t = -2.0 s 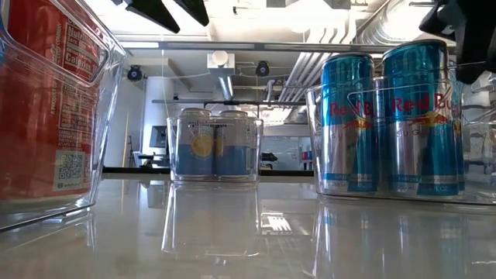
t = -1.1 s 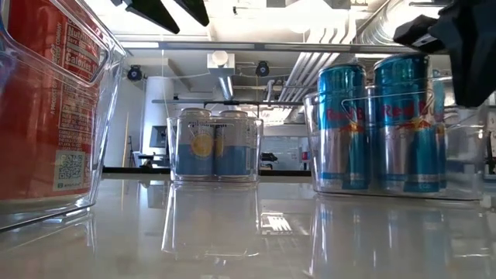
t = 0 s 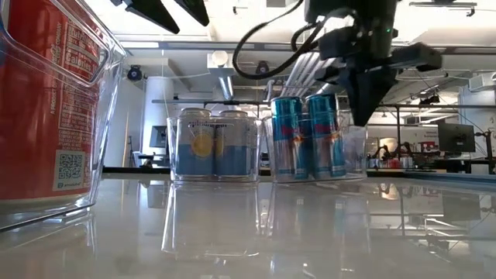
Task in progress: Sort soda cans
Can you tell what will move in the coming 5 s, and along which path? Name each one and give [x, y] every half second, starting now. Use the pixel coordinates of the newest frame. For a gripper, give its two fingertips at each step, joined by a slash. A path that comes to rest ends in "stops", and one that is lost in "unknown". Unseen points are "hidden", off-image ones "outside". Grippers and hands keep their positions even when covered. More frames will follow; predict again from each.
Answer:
clear bin of red Fanta cans: [43, 115] [43, 115] [43, 115] [43, 115] [43, 115] [43, 115] [43, 115] [43, 115] [43, 115] [56, 116] [77, 118]
robot's left gripper: [181, 31]/[208, 24] [181, 32]/[208, 25] [181, 35]/[209, 28] [182, 37]/[210, 32] [185, 44]/[213, 41] [185, 44]/[213, 41] [140, 60]/[134, 55] outside outside outside outside
robot's right gripper: [359, 139]/[359, 139] [357, 141]/[355, 141] [375, 117]/[360, 119] [378, 143]/[373, 142] [350, 169]/[348, 166] [344, 170]/[344, 168] [374, 140]/[374, 140] [367, 90]/[365, 95] [368, 82]/[364, 87] [375, 77]/[369, 83] [370, 77]/[365, 83]

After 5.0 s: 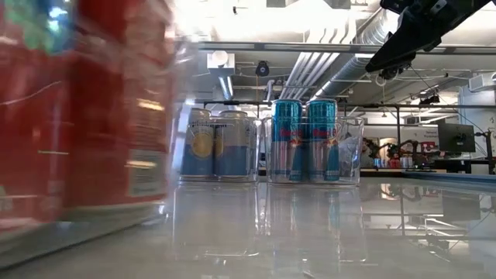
clear bin of red Fanta cans: [77, 118] [186, 125] [276, 130] [294, 130] [312, 129] [322, 129] [322, 129] [322, 129] [330, 129] [361, 132] [431, 142]
robot's left gripper: outside [129, 140]/[130, 140] [227, 149]/[227, 148] [253, 135]/[267, 128] [268, 44]/[285, 19] [253, 1]/outside outside outside outside outside outside
robot's right gripper: [370, 77]/[365, 83] [379, 78]/[372, 84] [399, 83]/[390, 89] [447, 51]/[423, 65] outside outside/[450, 20] [465, 85]/[384, 89] outside/[405, 13] [472, 125]/[413, 123] outside outside

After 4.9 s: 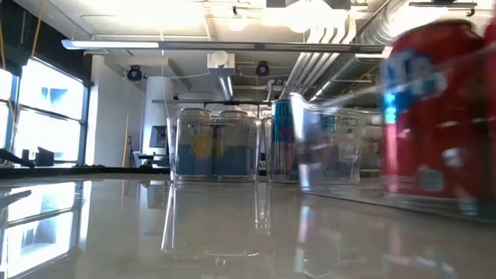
clear bin of red Fanta cans: [425, 141] [457, 145] [456, 147] [434, 148] [415, 149] [409, 150] stops
robot's left gripper: outside outside outside outside outside outside outside [204, 25]/[214, 11] [156, 32]/[154, 17] [124, 37]/[122, 30] [114, 52]/[114, 52]
robot's right gripper: outside outside outside [468, 154]/[468, 154] [429, 155]/[429, 155] [424, 156]/[421, 155] [429, 112]/[416, 114] [463, 8]/[443, 29] outside outside [431, 24]/[431, 24]

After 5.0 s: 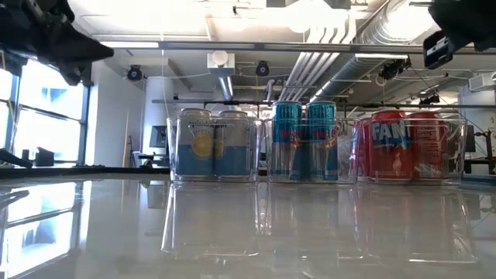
robot's left gripper: [114, 52]/[114, 52] [125, 64]/[125, 64] [123, 69]/[123, 69] [125, 74]/[125, 73] [125, 75]/[125, 75] [124, 68]/[124, 68] [124, 59]/[123, 59] stops
robot's right gripper: [431, 24]/[431, 24] [409, 56]/[409, 56] [410, 68]/[410, 68] [389, 86]/[389, 86] [386, 94]/[386, 94] [390, 86]/[390, 86] stops

